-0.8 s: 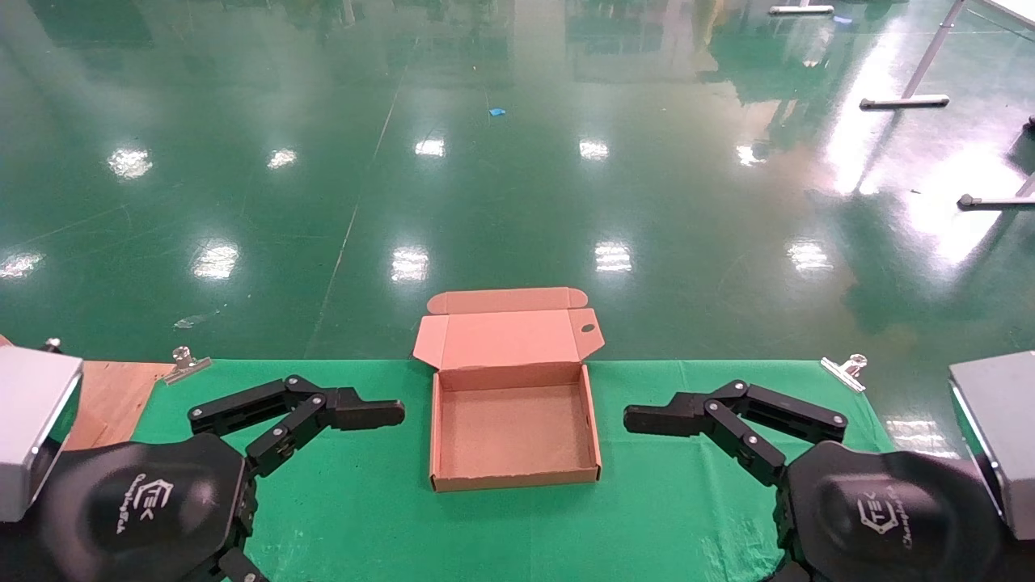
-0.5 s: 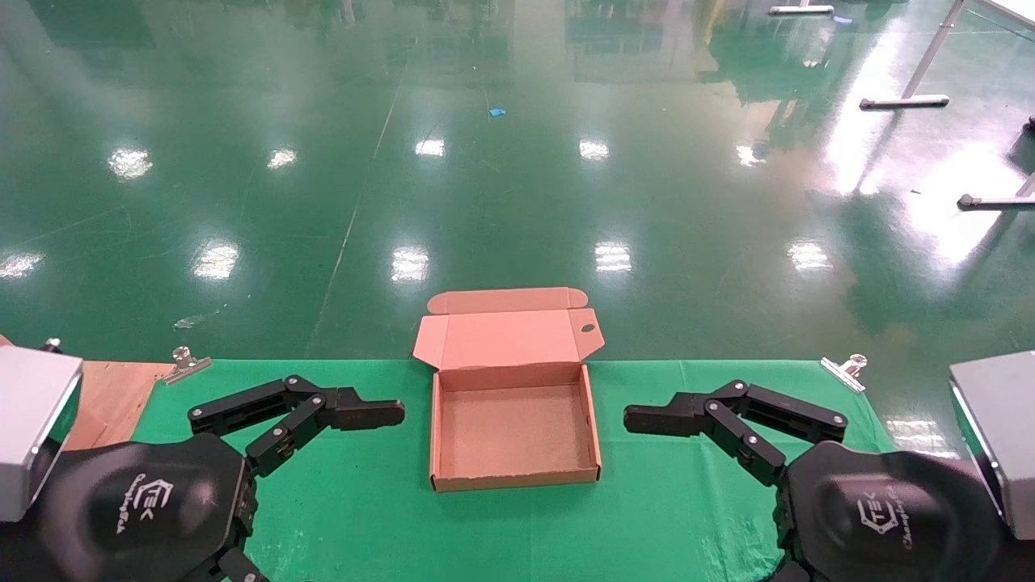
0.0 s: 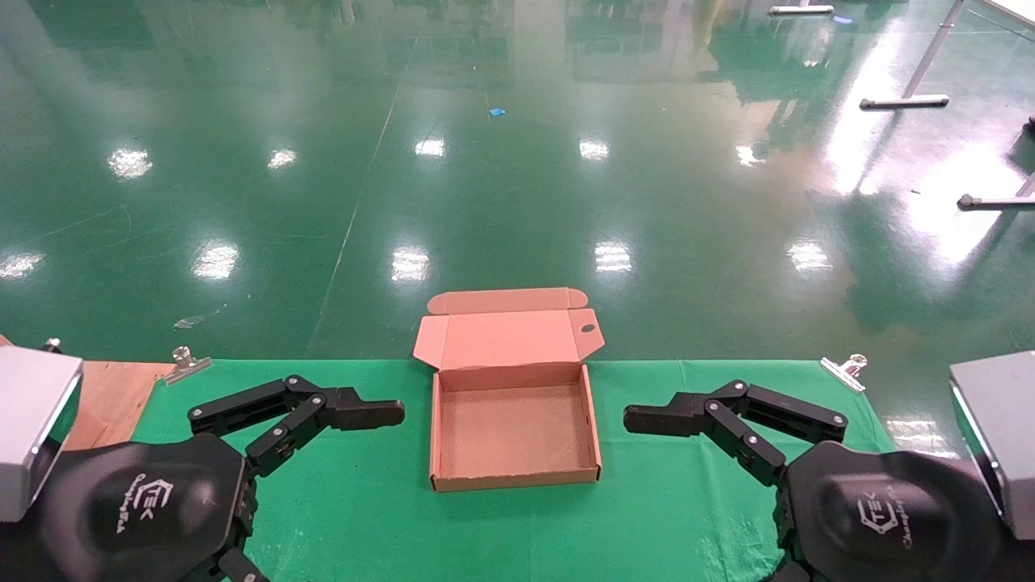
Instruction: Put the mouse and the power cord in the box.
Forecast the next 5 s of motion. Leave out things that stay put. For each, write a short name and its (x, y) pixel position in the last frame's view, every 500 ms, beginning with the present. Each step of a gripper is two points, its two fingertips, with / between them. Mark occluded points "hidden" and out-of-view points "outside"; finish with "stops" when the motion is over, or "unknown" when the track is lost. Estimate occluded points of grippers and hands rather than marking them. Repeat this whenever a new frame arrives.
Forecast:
robot's left gripper: (383, 579)/(387, 431) outside/(390, 439) outside/(384, 518) outside/(306, 559) outside/(262, 577) outside/(249, 571) outside/(245, 571) outside outside (240, 577)/(245, 561) (298, 398)/(303, 382)
robot's right gripper: outside/(635, 462) outside/(634, 466) outside/(626, 534) outside/(729, 562) outside/(762, 555) outside/(769, 570) outside/(770, 571) outside/(773, 580) outside (776, 547)/(773, 540) (667, 383)/(665, 377)

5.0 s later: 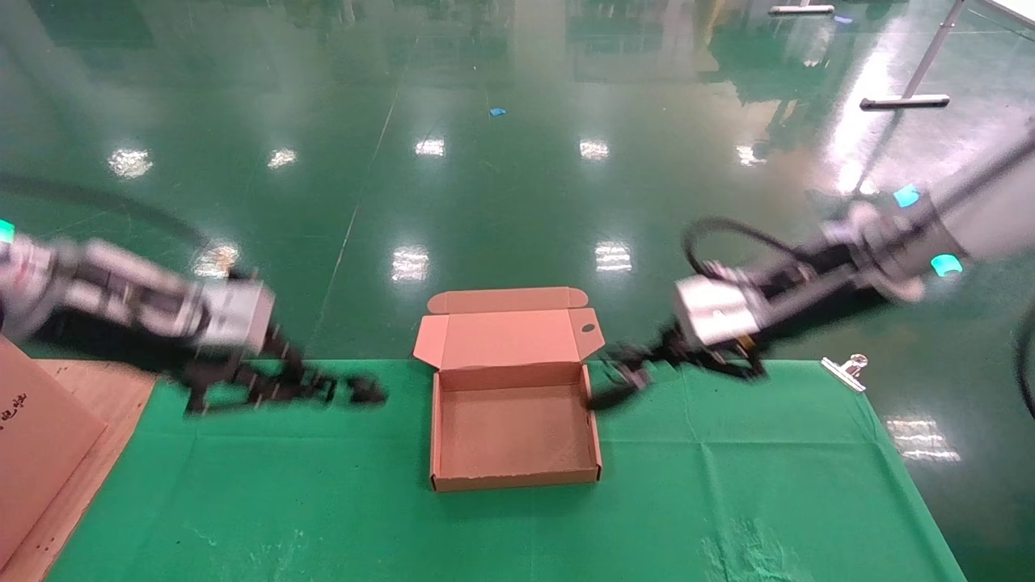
black wired mouse: (613, 393) (626, 383) (637, 404) (652, 423) (670, 431) (623, 424) (526, 399) (483, 413) (476, 435) (484, 448) (484, 450)
bundled black power cord: (320, 386) (377, 302) (444, 323) (501, 353) (513, 410) (506, 417) stops
robot's left gripper: (298, 398)/(303, 382) (348, 320)/(353, 304) (419, 311)/(421, 297) (490, 369)/(490, 357) (500, 416)/(500, 404) (503, 407)/(503, 388) (429, 388)/(426, 345) (322, 419)/(313, 357) (303, 437)/(292, 371) (302, 437)/(291, 371) (317, 447)/(304, 380)
robot's right gripper: (667, 383)/(665, 377) (602, 319)/(600, 312) (625, 328)/(623, 321) (652, 362)/(650, 356) (647, 381)/(645, 375) (609, 377)/(607, 371) (536, 366)/(534, 361) (472, 367)/(470, 362) (494, 402)/(493, 397) (507, 411)/(505, 403) (504, 440)/(500, 417)

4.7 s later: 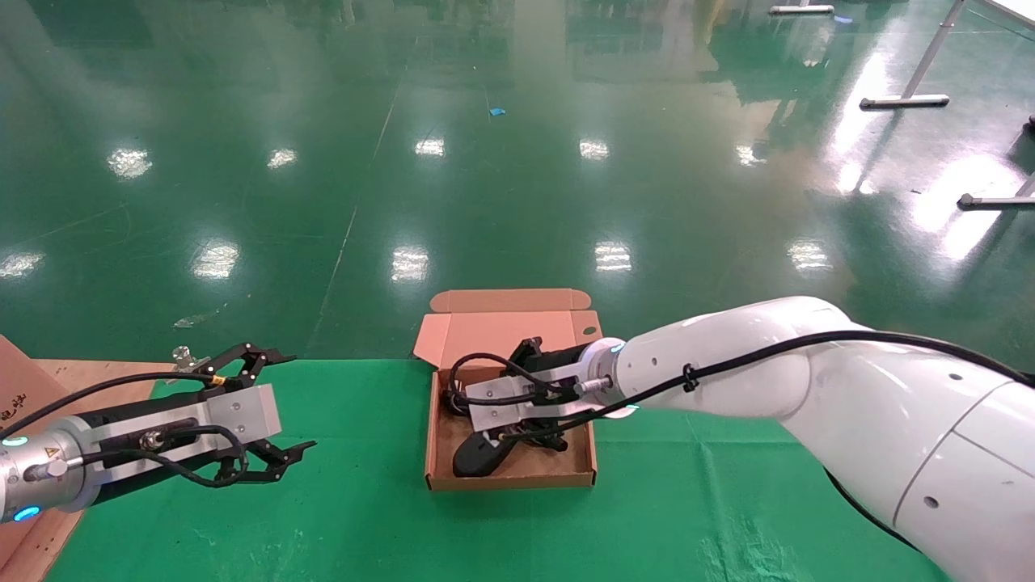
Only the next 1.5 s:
robot's left gripper: (304, 438)/(293, 372) (332, 456)/(318, 388) (374, 479)/(357, 403) (405, 502)/(389, 412)
robot's right gripper: (508, 414)/(505, 402) (497, 469)/(495, 435) (484, 518)/(496, 451) (507, 531)/(527, 443)

